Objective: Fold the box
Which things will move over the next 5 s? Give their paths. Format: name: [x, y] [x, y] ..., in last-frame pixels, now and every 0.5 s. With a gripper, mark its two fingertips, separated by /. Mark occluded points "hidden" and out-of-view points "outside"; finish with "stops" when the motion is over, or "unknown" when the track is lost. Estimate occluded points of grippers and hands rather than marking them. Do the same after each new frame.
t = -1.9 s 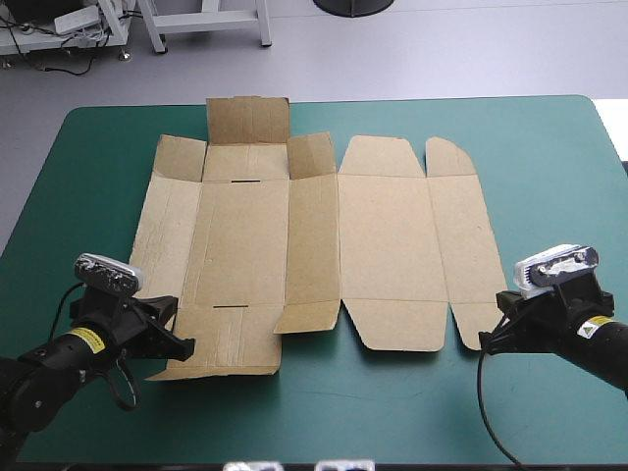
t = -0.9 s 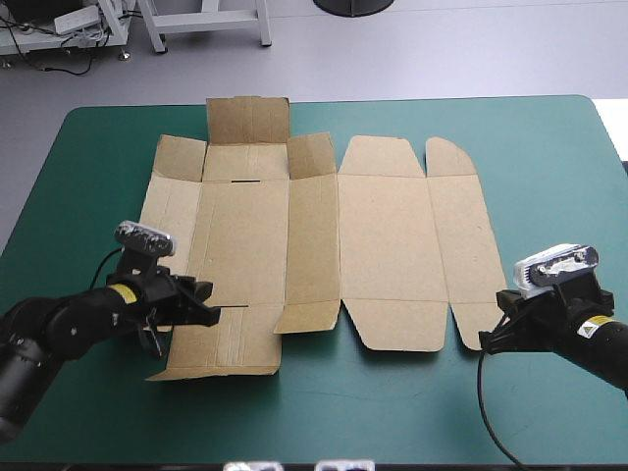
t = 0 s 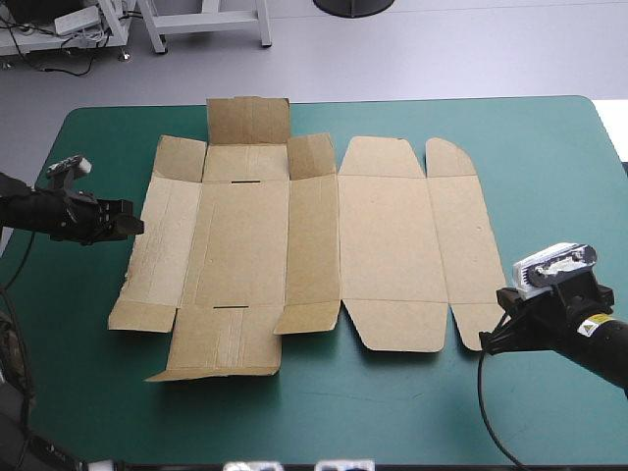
brown cardboard box: [309, 238] [309, 238] [310, 238] [313, 222] [317, 206] [317, 218] [310, 312] [312, 318] [317, 305] [313, 300] [311, 298]
left gripper: [143, 228]/[128, 236] [143, 252]/[131, 262] [160, 245]/[157, 251] [175, 205]/[172, 211] [189, 165]/[186, 171] [216, 141]/[214, 146] [274, 163]/[276, 170] [282, 183]/[283, 190] [290, 168]/[291, 175] [293, 165]/[294, 172] [297, 165]/[298, 172]
right gripper: [500, 297]/[505, 292] [501, 294]/[506, 289] [501, 294]/[506, 289] [503, 282]/[508, 277] [504, 270]/[509, 265] [511, 250]/[515, 245] [530, 207]/[535, 201] [531, 162]/[536, 156] [478, 130]/[482, 125] [456, 164]/[458, 158] [437, 200]/[438, 194]

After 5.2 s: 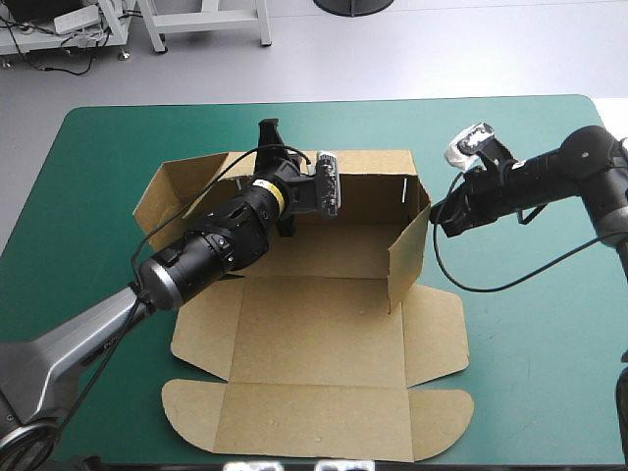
brown cardboard box: [310, 299] [312, 305] [314, 307] [314, 307] [314, 308] [314, 308] [316, 308] [324, 314] [332, 320] [340, 325] [348, 327]
left gripper: [299, 167]/[300, 174] [306, 177]/[307, 184] [311, 182]/[312, 189] [313, 182]/[314, 188] [316, 184]/[317, 191] [317, 186]/[318, 193] [314, 184]/[315, 191] [313, 196]/[319, 215] [311, 210]/[323, 242] [310, 224]/[326, 268] [204, 194]/[217, 221]
right gripper: [430, 218]/[431, 212] [421, 237]/[422, 232] [414, 247]/[414, 241] [402, 246]/[402, 240] [391, 235]/[391, 229] [395, 217]/[398, 209] [401, 206]/[405, 199] [399, 205]/[403, 198] [397, 205]/[401, 198] [395, 205]/[399, 198] [410, 212]/[416, 206]

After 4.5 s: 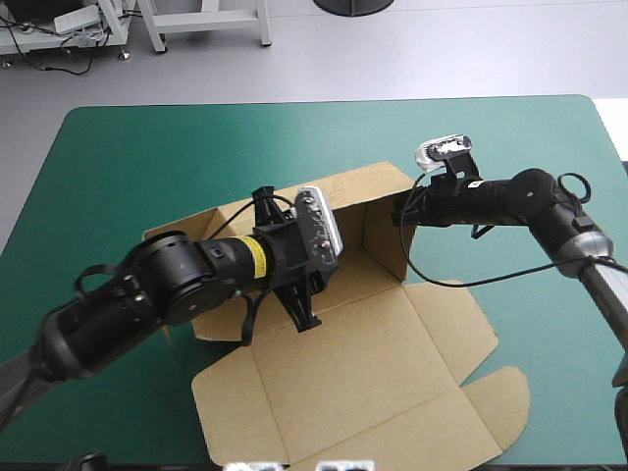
brown cardboard box: [341, 326] [349, 328] [358, 329] [361, 326] [367, 320] [375, 313] [376, 311] [376, 311] [370, 286] [365, 259] [363, 219]
left gripper: [310, 225]/[327, 270] [197, 192]/[210, 218] [83, 159]/[92, 166] [72, 155]/[80, 158] [83, 169]/[91, 171] [93, 185]/[101, 188] [77, 185]/[84, 188] [80, 184]/[88, 186] [85, 182]/[93, 185] [96, 182]/[103, 185] [139, 186]/[144, 191]
right gripper: [394, 205]/[399, 198] [411, 213]/[417, 206] [428, 220]/[434, 214] [419, 210]/[425, 206] [403, 195]/[409, 191] [388, 180]/[394, 176] [390, 171]/[409, 169] [408, 226]/[430, 217] [412, 189]/[427, 183] [421, 150]/[428, 145] [454, 101]/[461, 96]

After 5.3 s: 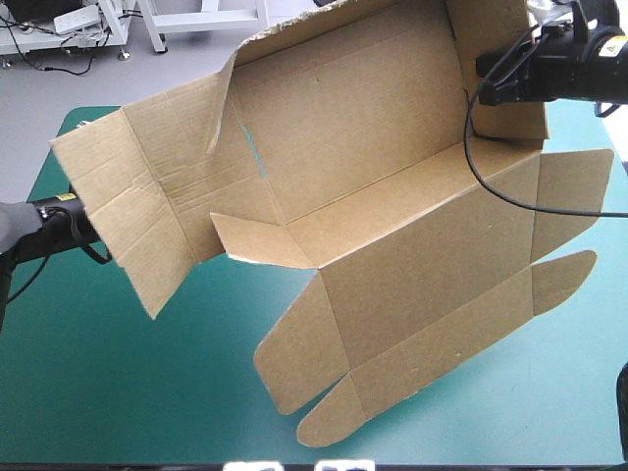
brown cardboard box: [361, 191] [377, 203] [379, 208] [372, 207] [365, 206] [353, 205] [341, 206] [330, 198] [335, 228] [327, 278] [324, 317]
left gripper: [169, 188]/[171, 195] [204, 180]/[206, 188] [217, 171]/[222, 181] [216, 162]/[226, 177] [215, 153]/[230, 172] [219, 147]/[230, 164] [226, 148]/[229, 156] [223, 127]/[226, 132] [229, 148]/[235, 155] [222, 187]/[228, 191] [231, 220]/[238, 223]
right gripper: [477, 68]/[483, 62] [456, 81]/[462, 75] [441, 85]/[447, 79] [431, 83]/[437, 78] [421, 81]/[427, 76] [405, 83]/[411, 78] [389, 87]/[395, 82] [381, 79]/[387, 74] [399, 119]/[406, 116] [393, 175]/[399, 172] [398, 231]/[405, 229]

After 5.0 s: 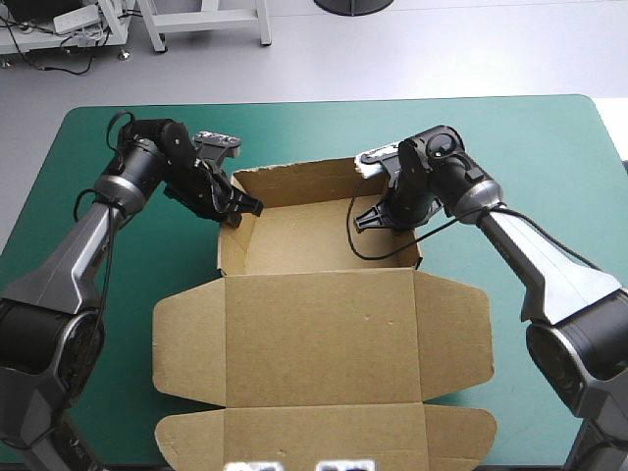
brown cardboard box: [323, 317] [335, 323] [334, 325] [345, 324] [348, 322] [346, 318] [346, 318] [347, 318] [350, 321] [353, 323] [471, 296]
left gripper: [231, 220]/[237, 223] [245, 230]/[252, 232] [246, 235]/[253, 237] [243, 234]/[270, 242] [244, 226]/[270, 232] [225, 201]/[248, 199] [142, 206]/[161, 209] [105, 306]/[117, 309] [109, 326]/[121, 328] [114, 346]/[125, 347] [112, 353]/[123, 355]
right gripper: [397, 231]/[404, 229] [405, 236]/[412, 234] [402, 241]/[409, 239] [386, 246]/[418, 237] [395, 239]/[425, 227] [416, 224]/[436, 212] [437, 211]/[456, 200] [428, 216]/[446, 206] [416, 225]/[430, 218] [406, 232]/[414, 229] [531, 218]/[539, 215]

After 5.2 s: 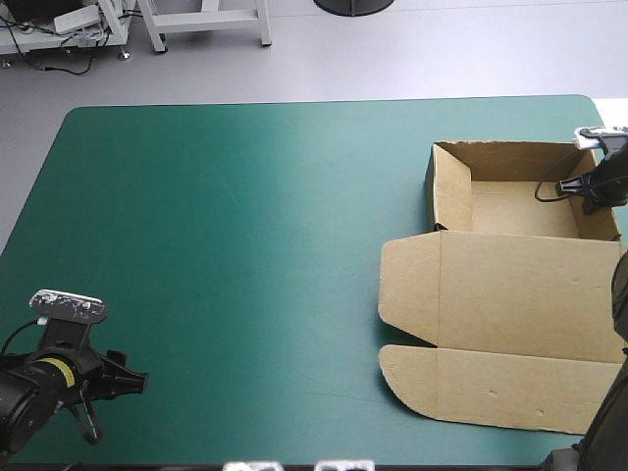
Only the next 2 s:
left gripper: [111, 356]/[122, 358] [111, 356]/[122, 358] [117, 350]/[129, 352] [129, 343]/[144, 345] [136, 339]/[152, 341]
right gripper: [588, 211]/[596, 209] [571, 182]/[610, 178] [552, 135]/[591, 130] [502, 240]/[535, 234] [473, 301]/[502, 294]

